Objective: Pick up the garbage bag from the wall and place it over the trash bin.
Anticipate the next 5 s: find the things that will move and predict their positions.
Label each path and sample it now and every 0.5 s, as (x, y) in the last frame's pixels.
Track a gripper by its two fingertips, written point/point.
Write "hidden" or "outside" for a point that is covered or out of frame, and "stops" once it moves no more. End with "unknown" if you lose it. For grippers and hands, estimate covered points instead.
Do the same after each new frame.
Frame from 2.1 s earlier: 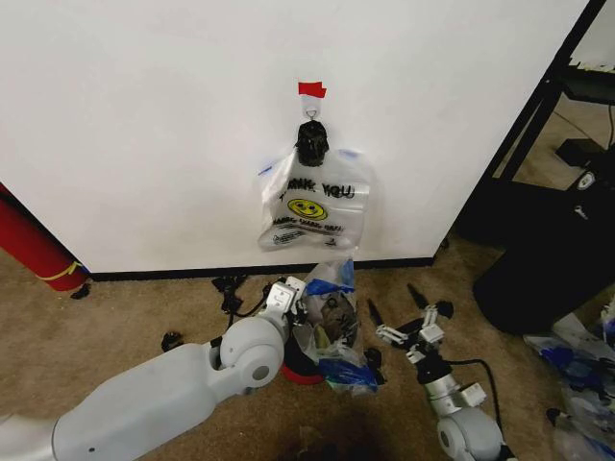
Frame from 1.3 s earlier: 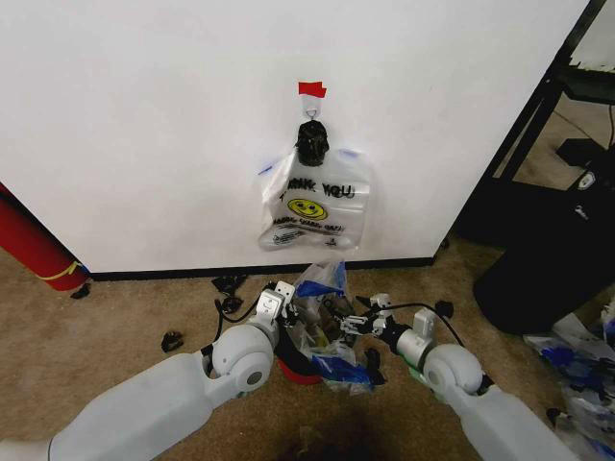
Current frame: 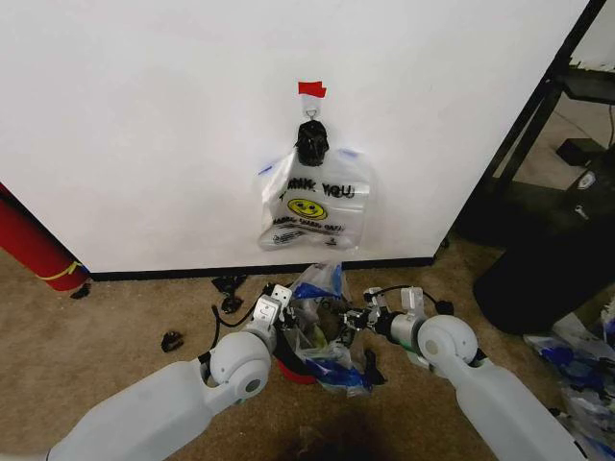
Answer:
clear plastic bag with blue handles: (326, 327) (330, 332) (333, 323) (338, 313) (345, 303) (347, 297) (347, 292) (346, 287) (347, 287) (346, 288) (340, 293)
red and black trash bin: (311, 343) (310, 350) (326, 335) (337, 320) (348, 305) (354, 295) (354, 289) (353, 284) (354, 284) (353, 287) (346, 292)
robot's left gripper: (288, 299)/(288, 299) (285, 306)/(285, 306) (286, 296)/(287, 296) (269, 293)/(269, 293) (275, 279)/(285, 283) (291, 310)/(321, 311) (308, 342)/(341, 339) (328, 333)/(347, 330) (335, 335)/(336, 335) (311, 343)/(312, 343) (289, 331)/(289, 331)
robot's right gripper: (346, 311)/(335, 313) (341, 315)/(341, 315) (360, 308)/(360, 308) (368, 300)/(368, 300) (382, 290)/(382, 290) (394, 289)/(394, 289) (393, 276)/(393, 275) (393, 277)/(393, 277) (394, 277)/(394, 277) (395, 284)/(395, 284) (386, 293)/(386, 292)

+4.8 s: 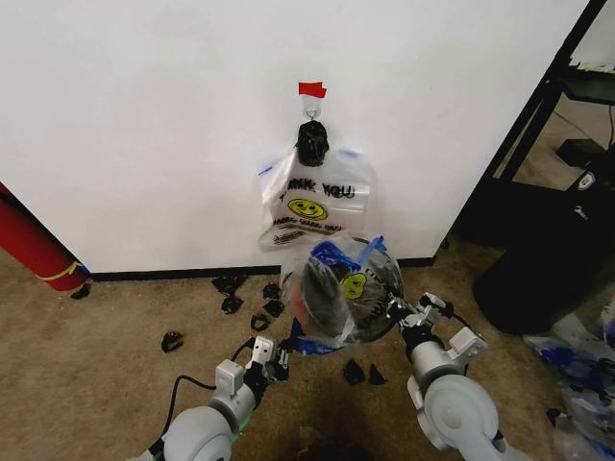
clear plastic bag with blue handles: (340, 291) (340, 295) (335, 301) (331, 307) (329, 308) (330, 311) (334, 321) (337, 329) (333, 325) (328, 307) (323, 290)
red and black trash bin: (346, 291) (347, 293) (339, 300) (331, 308) (329, 309) (331, 312) (338, 322) (338, 327) (332, 325) (328, 310) (323, 294)
robot's left gripper: (295, 339)/(295, 339) (286, 340)/(293, 344) (278, 294)/(299, 317) (296, 276)/(320, 311) (288, 270)/(301, 284) (288, 269)/(289, 270) (284, 268)/(284, 268) (283, 281)/(283, 281) (276, 277)/(285, 285) (256, 251)/(283, 275) (297, 277)/(327, 293)
robot's right gripper: (389, 288)/(389, 288) (390, 289)/(390, 288) (396, 283)/(396, 283) (375, 283)/(374, 283) (365, 283)/(365, 283) (372, 288)/(371, 288) (373, 288)/(373, 288) (373, 295)/(373, 295) (371, 296)/(371, 296) (375, 291)/(375, 291) (367, 277)/(367, 277)

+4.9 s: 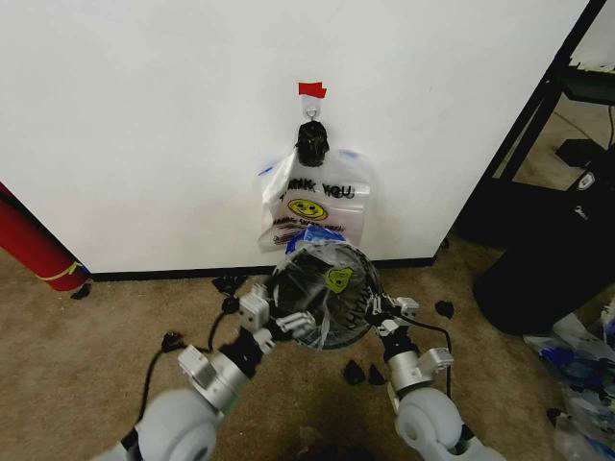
clear plastic bag with blue handles: (325, 289) (317, 293) (310, 296) (303, 300) (292, 308) (284, 314) (279, 316) (284, 310) (292, 307) (293, 307) (283, 309)
red and black trash bin: (325, 293) (317, 297) (310, 301) (303, 304) (294, 315) (287, 322) (285, 323) (291, 317) (297, 310) (298, 307) (291, 307)
robot's left gripper: (285, 269)/(320, 287) (303, 303)/(317, 305) (312, 307)/(312, 307) (303, 300)/(303, 300) (305, 292)/(305, 292) (299, 285)/(299, 285) (293, 284)/(293, 284) (312, 307)/(312, 307) (304, 307)/(304, 307) (306, 322)/(306, 322) (306, 309)/(306, 309)
robot's right gripper: (368, 279)/(368, 278) (360, 278)/(360, 278) (354, 277)/(354, 277) (343, 281)/(343, 281) (336, 288)/(336, 288) (329, 296)/(328, 296) (324, 300)/(324, 300) (336, 290)/(336, 290) (339, 285)/(339, 285) (337, 285)/(336, 285) (326, 291)/(326, 291)

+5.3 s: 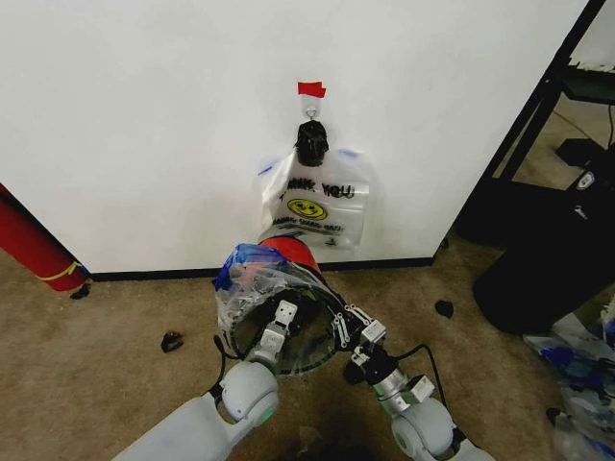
clear plastic bag with blue handles: (277, 309) (278, 309) (266, 305) (263, 309) (293, 304) (315, 307) (331, 317) (337, 322) (340, 327) (345, 321) (352, 299)
red and black trash bin: (287, 305) (287, 308) (276, 307) (273, 310) (297, 308) (316, 311) (332, 321) (335, 326) (335, 330) (338, 323) (346, 300)
robot's left gripper: (290, 299)/(291, 299) (294, 288)/(294, 288) (290, 288)/(290, 288) (283, 281)/(283, 281) (308, 300)/(308, 300) (294, 276)/(310, 286) (252, 256)/(289, 270) (250, 266)/(284, 280) (250, 257)/(283, 271) (244, 257)/(276, 274) (254, 256)/(285, 274)
robot's right gripper: (324, 291)/(324, 291) (326, 293)/(326, 293) (315, 294)/(314, 295) (315, 298)/(315, 298) (338, 281)/(338, 281) (352, 284)/(352, 284) (370, 291)/(370, 292) (376, 295)/(375, 295) (373, 303)/(373, 303) (380, 291)/(380, 291) (376, 290)/(376, 290)

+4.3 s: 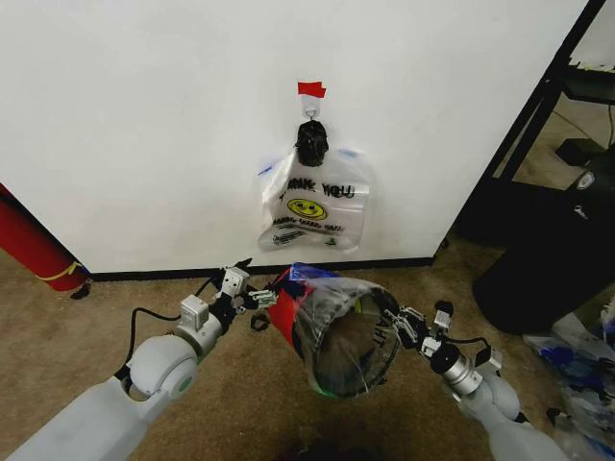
clear plastic bag with blue handles: (342, 329) (349, 308) (356, 287) (357, 276) (350, 277) (344, 276) (343, 275) (348, 273) (344, 276) (345, 281) (349, 298)
red and black trash bin: (334, 332) (343, 309) (351, 286) (353, 274) (344, 276) (337, 276) (337, 275) (343, 273) (338, 276) (339, 281) (346, 298)
robot's left gripper: (250, 260)/(282, 277) (244, 255)/(277, 270) (232, 262)/(267, 276) (282, 308)/(311, 337) (279, 301)/(310, 319) (267, 303)/(297, 321) (254, 301)/(284, 318) (282, 309)/(313, 334) (268, 307)/(300, 322) (272, 305)/(303, 324) (249, 288)/(280, 312)
robot's right gripper: (378, 298)/(378, 298) (378, 291)/(377, 291) (386, 281)/(386, 281) (396, 275)/(396, 274) (385, 276)/(385, 276) (381, 275)/(381, 275) (378, 275)/(378, 275) (386, 272)/(386, 272) (381, 274)/(381, 274) (381, 278)/(381, 278) (391, 300)/(391, 300)

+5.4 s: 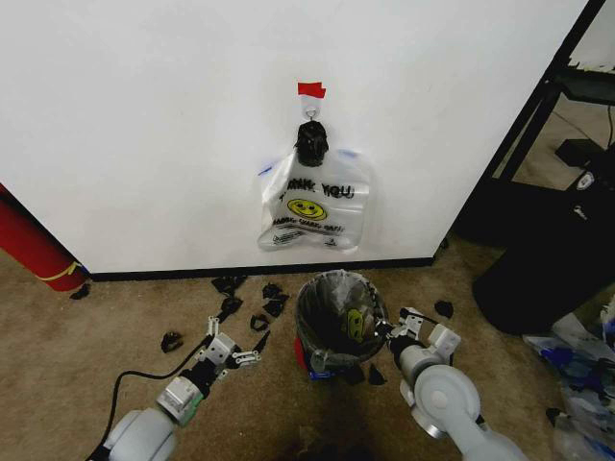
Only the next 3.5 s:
clear plastic bag with blue handles: (339, 323) (338, 328) (337, 334) (336, 340) stops
red and black trash bin: (339, 324) (338, 329) (337, 335) (336, 340) stops
robot's left gripper: (232, 304)/(263, 329) (242, 308)/(272, 333) (242, 310)/(273, 335) (241, 312)/(272, 337) (237, 293)/(272, 314) (195, 241)/(236, 242) (192, 243)/(235, 245) (183, 250)/(230, 253)
robot's right gripper: (377, 314)/(377, 314) (369, 322)/(369, 322) (371, 323)/(369, 322) (380, 326)/(363, 319) (393, 270)/(359, 272) (470, 264)/(421, 262) (474, 264)/(421, 264) (465, 261)/(411, 266)

